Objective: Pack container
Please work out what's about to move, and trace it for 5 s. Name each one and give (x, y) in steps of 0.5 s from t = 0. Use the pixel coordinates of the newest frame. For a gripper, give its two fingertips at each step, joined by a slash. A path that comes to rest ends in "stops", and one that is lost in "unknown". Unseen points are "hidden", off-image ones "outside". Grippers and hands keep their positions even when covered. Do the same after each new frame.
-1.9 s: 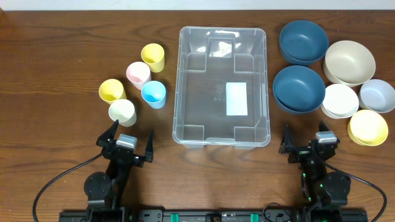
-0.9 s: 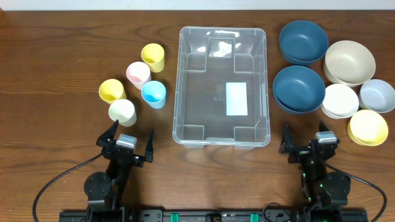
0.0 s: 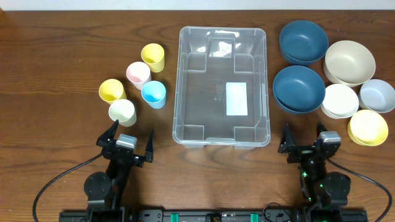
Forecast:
dark blue bowl: (299, 89) (299, 89) (299, 89) (299, 89) (299, 89) (299, 89) (296, 91) (297, 90) (305, 57) (234, 59) (213, 71)
robot's right gripper: (286, 124)/(318, 122) (284, 124)/(312, 121) (289, 103)/(322, 102) (313, 93)/(333, 116) (310, 94)/(323, 121) (301, 102)/(311, 122) (303, 112)/(305, 116) (305, 113)/(305, 113) (349, 59)/(349, 59) (253, 68)/(253, 68) (235, 84)/(235, 84)

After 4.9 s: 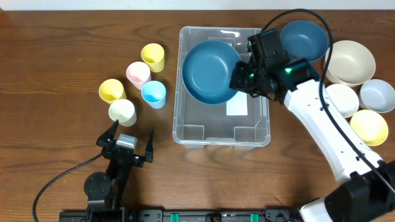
dark blue bowl: (212, 72) (216, 66) (216, 68) (219, 67) (221, 70) stops
robot's right gripper: (234, 80)/(234, 80) (240, 78)/(240, 78) (237, 82)/(237, 82) (240, 77)/(244, 79) (230, 71)/(247, 80) (223, 55)/(249, 66) (293, 19)/(323, 40) (332, 34)/(361, 51) (322, 55)/(353, 58) (322, 69)/(351, 62) (323, 75)/(346, 68)

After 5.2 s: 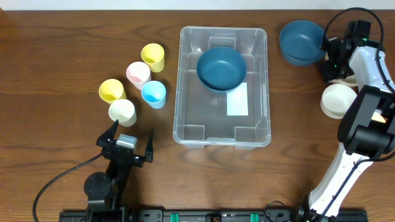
large cream bowl: (349, 64) (353, 63) (373, 41) (330, 23) (220, 16) (225, 40) (225, 60) (224, 67) stops
robot's right gripper: (325, 77)/(341, 72) (333, 73)/(338, 72) (345, 64)/(345, 64) outside (200, 34)/(200, 34) (208, 64)/(208, 64) (209, 76)/(210, 75) (207, 76)/(217, 66) (244, 15)/(280, 8) (307, 29)/(335, 42) (305, 43)/(329, 58)

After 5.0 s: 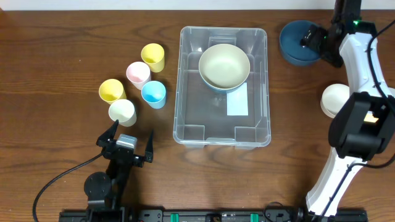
dark blue bowl: (304, 43) (303, 43) (304, 42) (309, 31) (256, 39) (230, 47) (223, 53) (223, 61) (223, 65) stops
robot's right gripper: (306, 42)/(330, 57) (306, 55)/(324, 71) (319, 63)/(319, 63) (340, 29)/(340, 29) (270, 30)/(270, 30) (257, 49)/(257, 49) (245, 58)/(245, 58) (242, 57)/(251, 58) (238, 39)/(264, 42) (330, 34)/(365, 50) (327, 81)/(357, 96)

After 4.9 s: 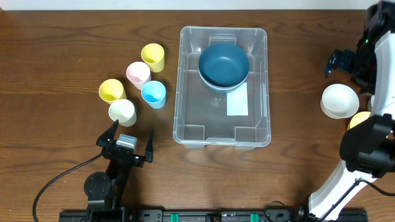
small white bowl: (339, 101) (339, 101) (339, 101) (341, 102) (342, 110) (349, 75) (306, 85) (262, 96) (235, 103) (234, 105) (234, 107)
small yellow bowl: (368, 129) (368, 129) (368, 129) (368, 129) (373, 137) stops
robot's right gripper: (329, 75)/(359, 90) (320, 93)/(342, 106) (316, 98)/(335, 108) (322, 101)/(329, 105) (326, 101)/(326, 101) (334, 64)/(334, 64) (250, 49)/(250, 49) (220, 97)/(220, 97) (219, 110)/(219, 110) (218, 105)/(220, 104) (221, 108)/(230, 105)

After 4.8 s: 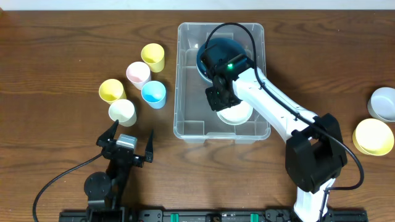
small grey bowl: (385, 104) (385, 104) (385, 104) (385, 104) (385, 104) (385, 104) (385, 104) (385, 109) (371, 89) (299, 38) (269, 67)
small yellow bowl: (373, 137) (373, 137) (373, 137) (373, 137) (373, 137) (373, 137) (373, 137) (369, 142) (363, 150) stops
robot's right gripper: (218, 105)/(226, 103) (220, 84)/(251, 75) (325, 55)/(361, 69) (369, 82)/outside (371, 92)/outside (359, 96)/(384, 112) (361, 99)/(379, 109) (369, 104)/(372, 106) (376, 90)/(376, 90) (290, 31)/(290, 31) (229, 69)/(229, 69)

